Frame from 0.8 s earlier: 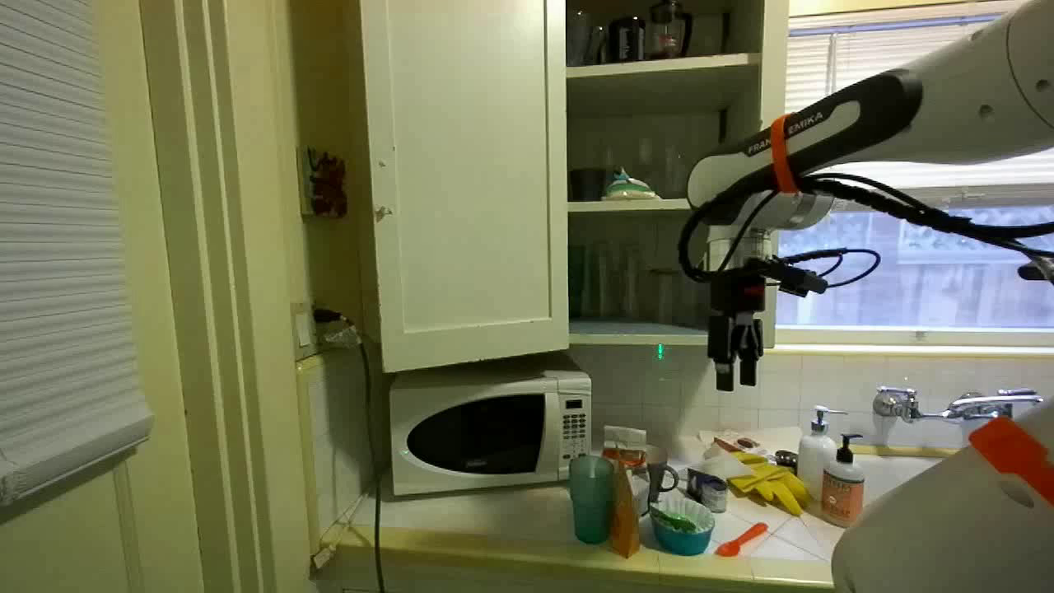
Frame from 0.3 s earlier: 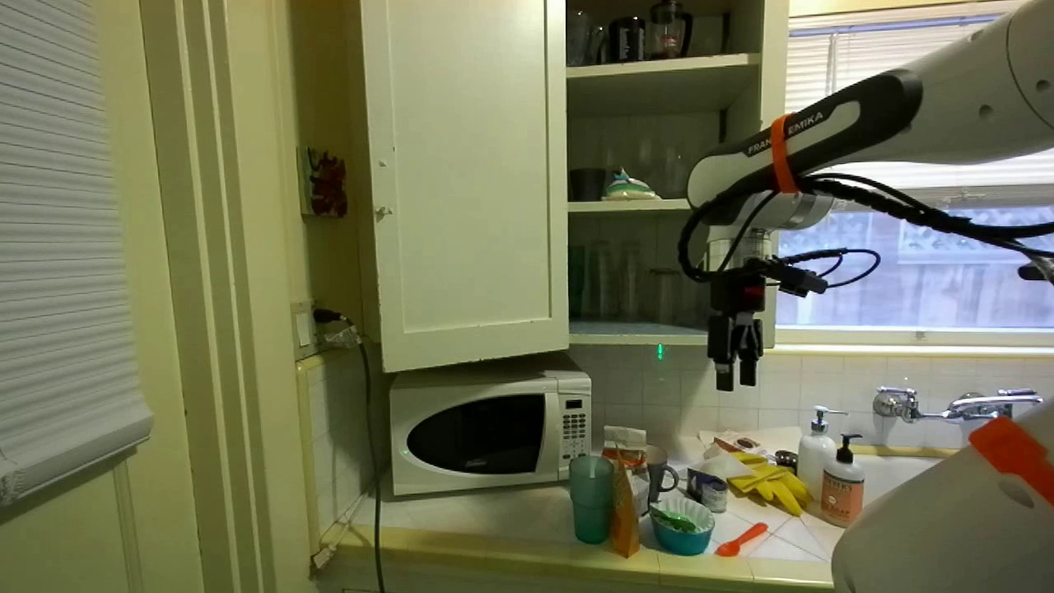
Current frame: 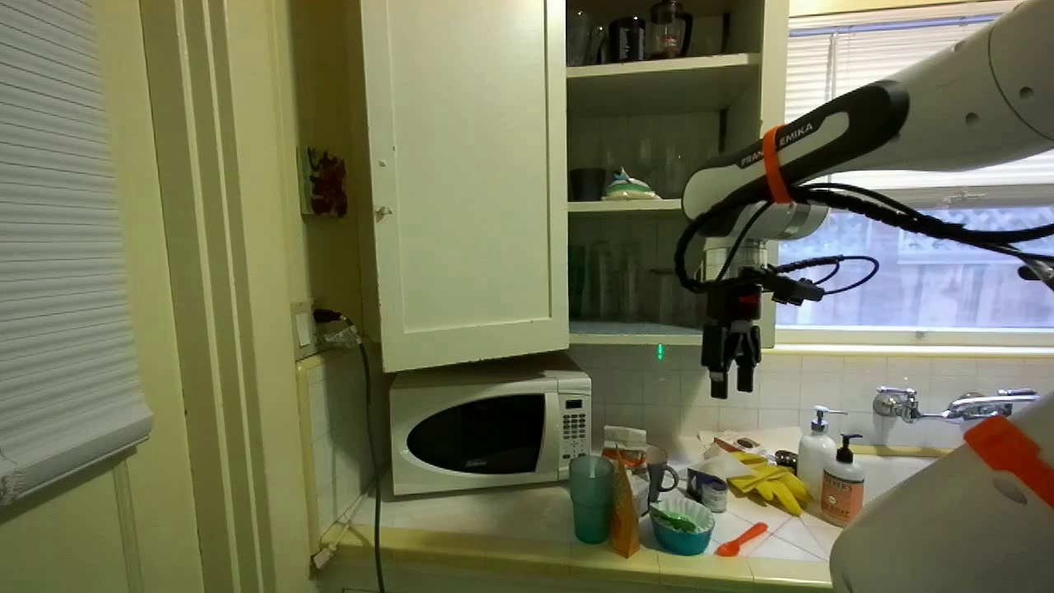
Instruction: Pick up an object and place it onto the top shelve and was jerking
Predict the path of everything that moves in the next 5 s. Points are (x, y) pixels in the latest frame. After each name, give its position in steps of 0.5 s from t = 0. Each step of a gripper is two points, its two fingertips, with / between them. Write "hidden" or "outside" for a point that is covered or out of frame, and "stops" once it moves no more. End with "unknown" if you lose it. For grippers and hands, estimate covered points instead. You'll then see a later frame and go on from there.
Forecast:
teal bowl with white liner and green item: (682, 527) (682, 527) (682, 527) (682, 527) (682, 527) (682, 527) (681, 524) (680, 519) (679, 513) (679, 491) (682, 466)
gripper: (746, 392)/(723, 398) (731, 419)/(707, 432) (735, 446)/(708, 462) (738, 451)/(709, 467) (759, 488)/(718, 497) (749, 499)/(706, 505) (727, 510)/(693, 512) (713, 518)/(704, 519) (704, 507)/(702, 507) (700, 490)/(698, 490) (711, 463)/(709, 462)

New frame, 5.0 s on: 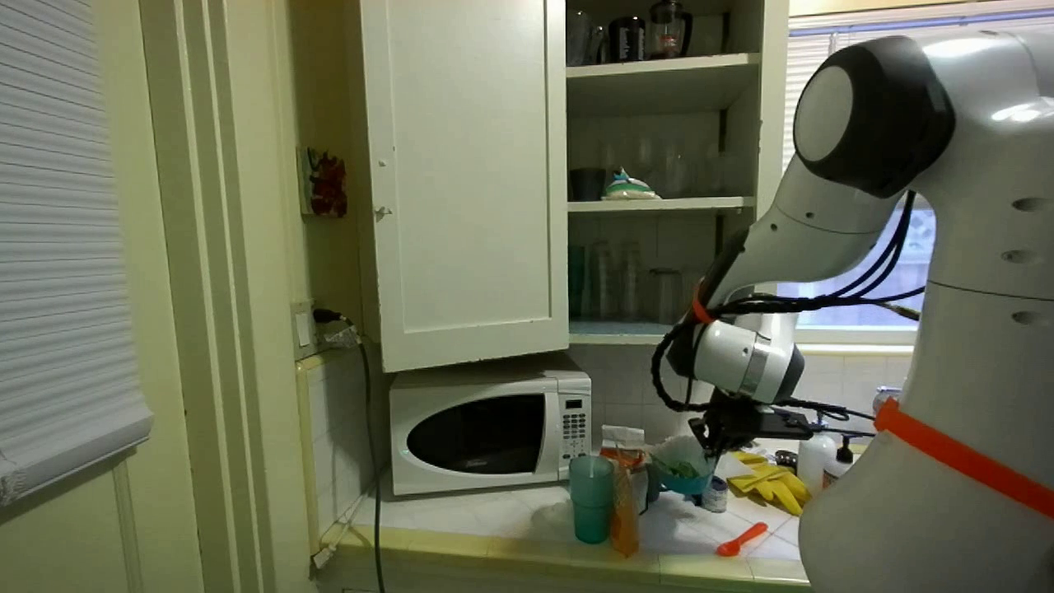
teal bowl with white liner and green item: (682, 466) (692, 421) (696, 399) (690, 379) (678, 351) (670, 330) (666, 320) (660, 319) stops
gripper: (711, 463)/(709, 462) (723, 421)/(722, 421) (724, 398)/(722, 398) (720, 381)/(718, 380) (703, 354)/(702, 354) (697, 333)/(696, 333) (691, 323)/(690, 322) (681, 322)/(678, 320) (688, 324)/(665, 315) (690, 315)/(655, 303) (694, 314)/(658, 307)

